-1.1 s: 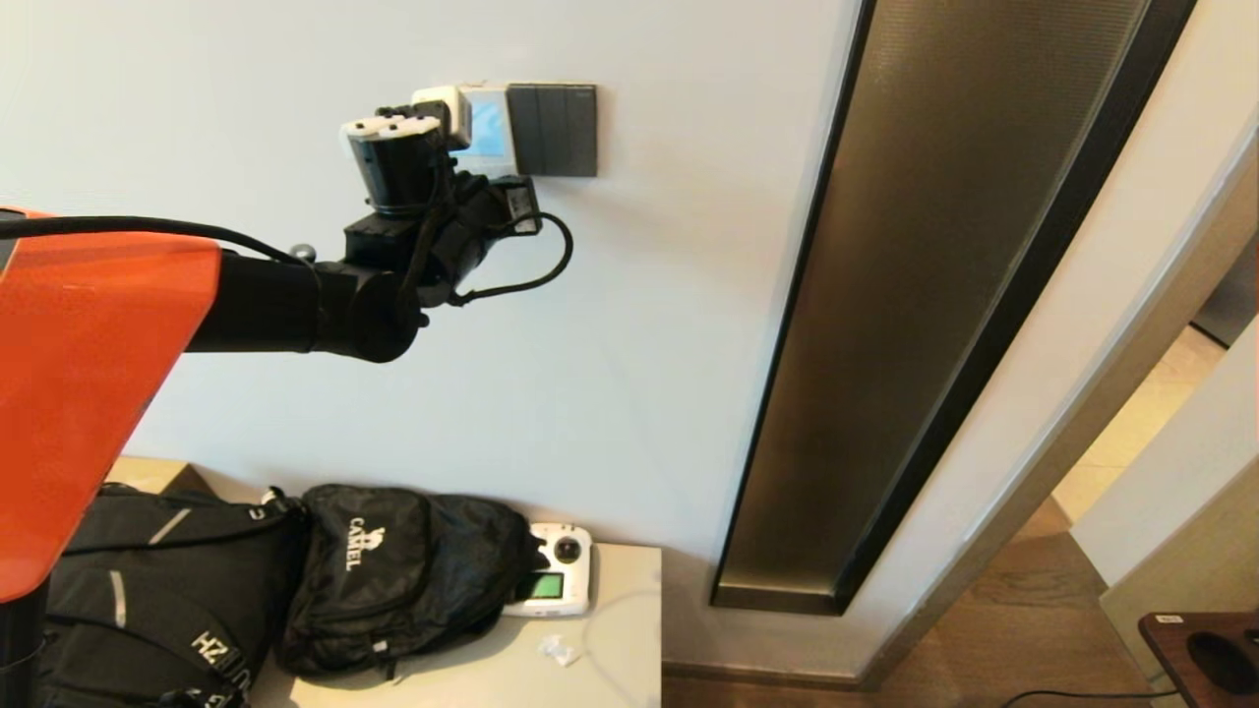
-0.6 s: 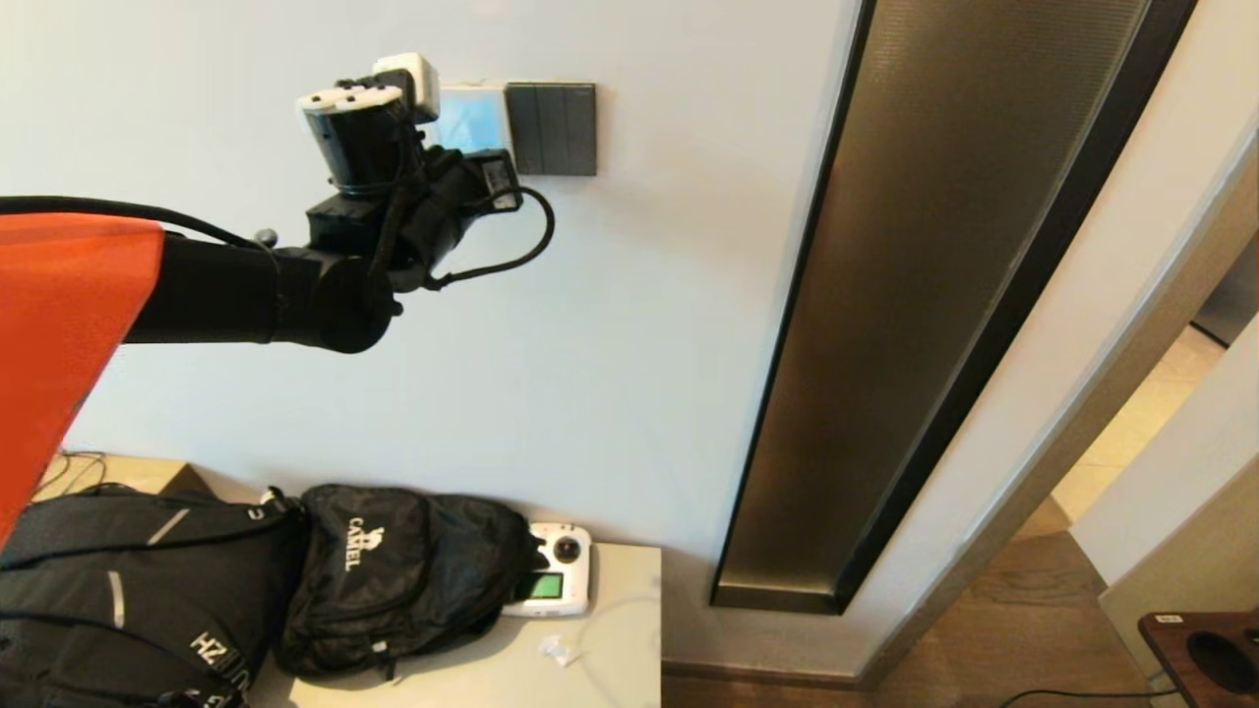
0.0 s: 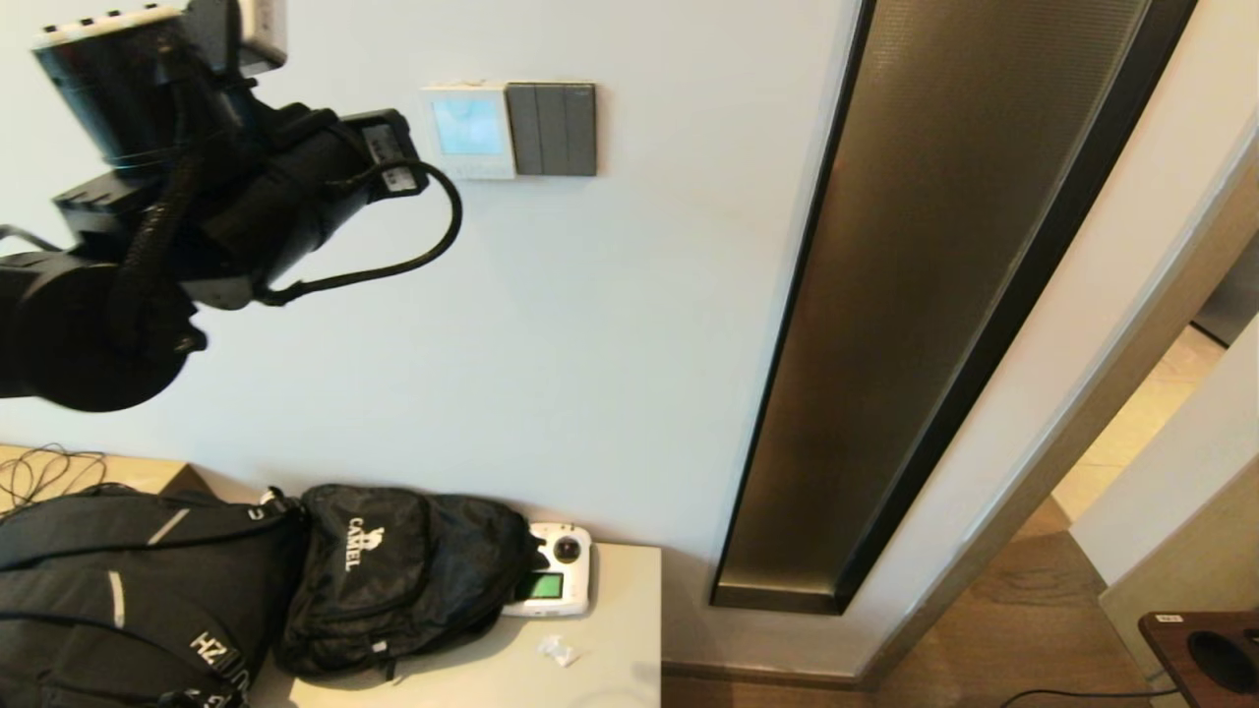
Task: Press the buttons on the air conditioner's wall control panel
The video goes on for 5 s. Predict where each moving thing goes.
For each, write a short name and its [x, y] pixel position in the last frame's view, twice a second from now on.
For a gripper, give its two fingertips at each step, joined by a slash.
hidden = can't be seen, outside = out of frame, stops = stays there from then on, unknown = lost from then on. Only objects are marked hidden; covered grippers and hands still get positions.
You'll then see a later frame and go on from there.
robot's left gripper: [392, 107]/[394, 107] [141, 257]/[144, 257] outside outside outside outside stops

